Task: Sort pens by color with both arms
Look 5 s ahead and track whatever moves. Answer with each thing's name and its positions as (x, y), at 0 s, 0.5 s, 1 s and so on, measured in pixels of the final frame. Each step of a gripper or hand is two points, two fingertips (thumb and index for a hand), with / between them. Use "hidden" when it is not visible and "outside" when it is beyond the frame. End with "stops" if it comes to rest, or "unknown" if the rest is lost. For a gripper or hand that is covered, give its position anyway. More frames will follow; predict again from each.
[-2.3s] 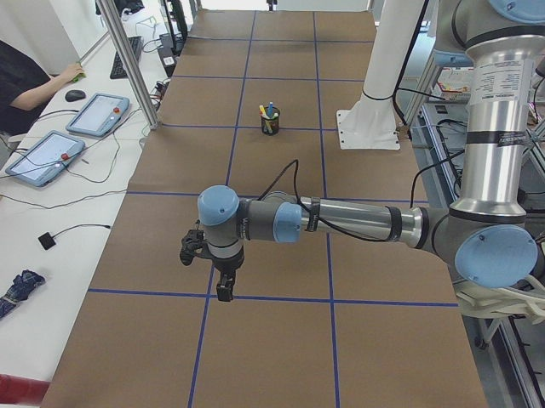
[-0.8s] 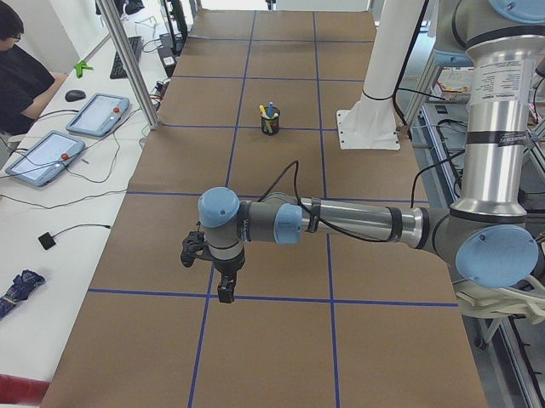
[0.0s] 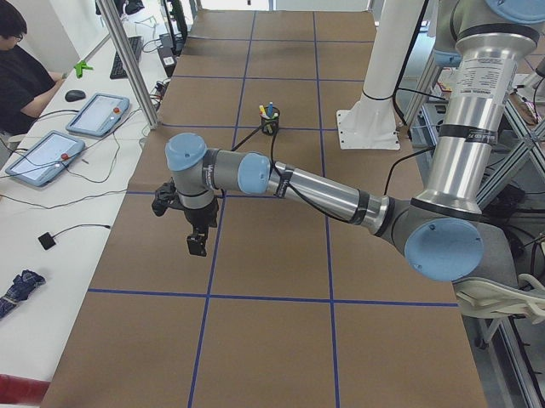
human hand on the left: (62, 77)/(66, 76) (63, 75)/(67, 75) (63, 73)/(68, 73) (64, 71)/(70, 72) (63, 71)/(69, 72) (62, 72)/(68, 73) (61, 73)/(67, 74) (61, 73)/(67, 74) (61, 73)/(67, 74) (58, 71)/(64, 72) (54, 68)/(60, 70)
robot's left gripper: (203, 250)/(214, 224) (209, 198)/(217, 176) (220, 173)/(226, 153) (225, 171)/(231, 151) stops
robot's right gripper: (249, 5)/outside (238, 16)/(242, 11) (252, 44)/(252, 40) (269, 73)/(265, 70) (272, 87)/(267, 84) (269, 95)/(265, 92) (272, 101)/(268, 98) (274, 105)/(271, 103) stops

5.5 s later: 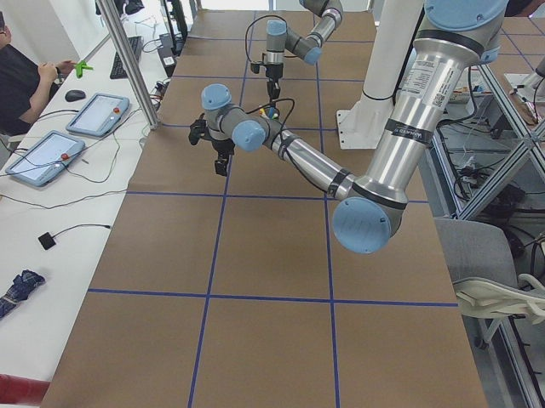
blue marker: (270, 116) (257, 94) (240, 78) (213, 72) (195, 84) (197, 97) (200, 102) (203, 107) stops
human hand on the left: (51, 66)/(57, 68) (57, 74)/(62, 74) (60, 79)/(64, 78) (59, 80)/(63, 79) (59, 81)/(63, 80) (60, 80)/(64, 79) (61, 78)/(66, 77) (63, 76)/(68, 75) stops
human hand on the right: (70, 69)/(77, 63) (66, 72)/(73, 67) (63, 74)/(70, 69) (62, 73)/(68, 67) (63, 74)/(69, 67) (64, 74)/(71, 68) stops
robot's left gripper: (224, 174)/(231, 155) (224, 174)/(231, 154) (224, 172)/(231, 153) (224, 173)/(231, 154) (224, 173)/(231, 154) (223, 176)/(230, 156) (221, 176)/(228, 157) (223, 160)/(230, 141) (250, 129)/(254, 110) (262, 124)/(267, 107) (261, 121)/(264, 108)
robot's right gripper: (272, 106)/(271, 105) (266, 88)/(265, 88) (246, 61)/(246, 61) (216, 63)/(216, 61) (201, 84)/(202, 81) (206, 97)/(207, 94) (205, 101)/(206, 94) (202, 84)/(203, 73) (210, 62)/(212, 53) (218, 61)/(221, 53) (221, 62)/(223, 54)

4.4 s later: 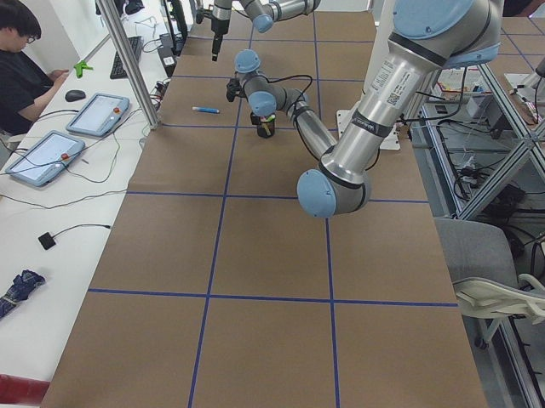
human hand on the left: (64, 75)/(69, 73) (63, 75)/(68, 73) (54, 68)/(61, 66) (45, 62)/(54, 60) (47, 63)/(55, 62) (48, 63)/(56, 63) (48, 62)/(57, 63) (49, 62)/(58, 64) (39, 57)/(45, 55) (27, 51)/(32, 47) (24, 50)/(28, 45)
human hand on the right: (62, 73)/(69, 71) (61, 74)/(68, 71) (61, 76)/(68, 72) (61, 77)/(67, 73) (62, 77)/(68, 73) (62, 78)/(68, 74) (62, 78)/(68, 74) (61, 78)/(67, 75) (59, 80)/(66, 78) (57, 83)/(64, 81) (57, 84)/(63, 82)
robot's left gripper: (261, 124)/(265, 106) (261, 121)/(265, 107) (260, 123)/(263, 111) (260, 123)/(263, 113) (261, 122)/(263, 113) (263, 122)/(265, 114) (264, 122)/(266, 115) (264, 122)/(265, 117) (264, 121)/(265, 117) (264, 118)/(265, 115) (264, 108)/(265, 105)

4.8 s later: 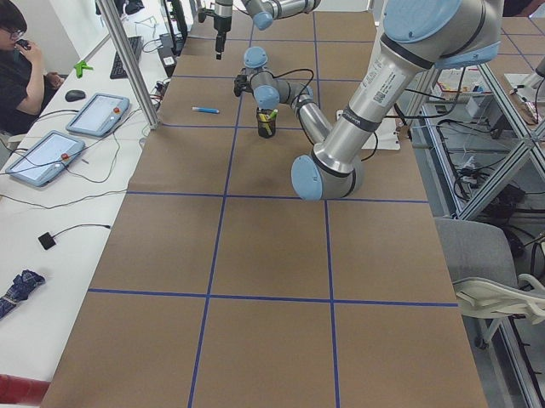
white marker with red cap: (262, 117) (261, 104) (246, 88) (210, 74) (201, 85) (197, 94) (198, 99) (199, 105) (206, 116) (211, 125) (211, 125)
human hand on the left: (20, 48)/(25, 42) (28, 54)/(33, 49) (35, 59)/(40, 55) (39, 61)/(45, 58) (41, 62)/(47, 60) (45, 65)/(51, 63) (51, 69)/(57, 67) (56, 73)/(62, 72) (56, 74)/(64, 73) (55, 77)/(64, 76) (52, 84)/(60, 83)
robot's left gripper: (265, 113)/(265, 110) (261, 99)/(262, 96) (242, 78)/(242, 74) (212, 74)/(212, 70) (207, 85)/(208, 81) (204, 95)/(204, 92) (204, 103)/(204, 100) (205, 105)/(206, 103) (206, 109)/(207, 100) (207, 97)/(210, 84) (197, 102)/(203, 89)

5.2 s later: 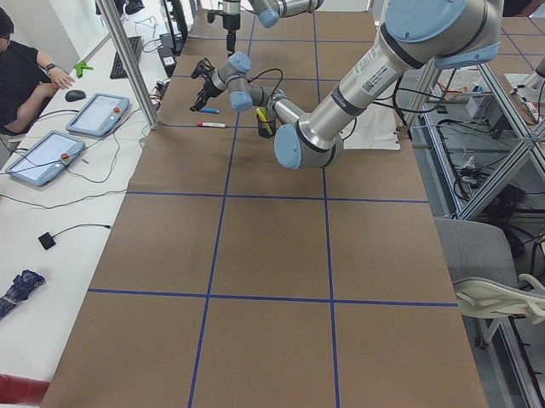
green marker: (264, 118) (264, 118) (264, 118) (264, 118) (264, 118) (264, 118) (264, 118) (263, 112) (262, 105) hidden hidden
human hand on the left: (51, 87)/(58, 87) (48, 76)/(54, 74) (46, 68)/(51, 66) stops
human hand on the right: (62, 87)/(72, 86) (56, 84)/(64, 84) (52, 80)/(59, 80) (51, 74)/(60, 73) (50, 68)/(60, 65) (51, 67)/(62, 64) (53, 68)/(64, 65) (53, 67)/(64, 63) (53, 66)/(64, 61) stops
robot's left gripper: (192, 109)/(199, 96) (184, 129)/(192, 114) (182, 141)/(192, 126) (183, 144)/(192, 128) (183, 144)/(193, 129) (183, 144)/(193, 129) (183, 144)/(193, 129) (183, 144)/(193, 128) (183, 143)/(193, 128) (184, 143)/(194, 127) (187, 147)/(197, 131)
robot's right gripper: (231, 60)/(232, 54) (241, 71)/(242, 65) (251, 83)/(250, 75) (261, 102)/(259, 90) (264, 110)/(262, 99) (264, 109)/(263, 102) (265, 108)/(264, 105) (266, 108)/(265, 105) (262, 95)/(261, 93) (248, 73)/(248, 71) (224, 79)/(224, 77)

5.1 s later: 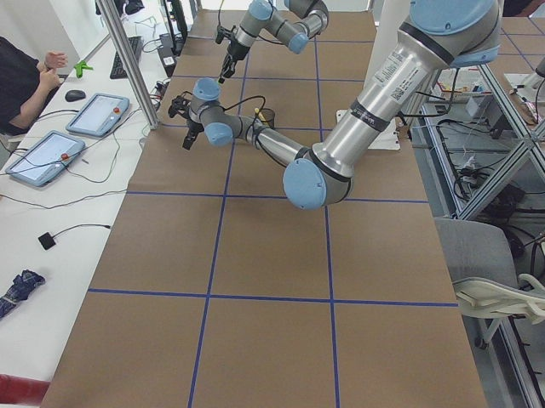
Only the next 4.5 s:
robot's left gripper: (188, 148)/(197, 132) (188, 151)/(198, 135) (185, 156)/(195, 139) (184, 160)/(193, 143) (184, 161)/(193, 144) (184, 159)/(193, 143) (190, 144)/(197, 127) (212, 113)/(215, 98) (239, 106)/(239, 94) (251, 109)/(251, 100)
robot's right gripper: (221, 82)/(221, 80) (203, 96)/(204, 94) (203, 112)/(203, 109) (207, 119)/(208, 115) (209, 122)/(209, 115) (208, 121)/(208, 106) (208, 97)/(207, 85) (213, 68)/(214, 59) (219, 57)/(222, 49) (221, 56)/(225, 49)

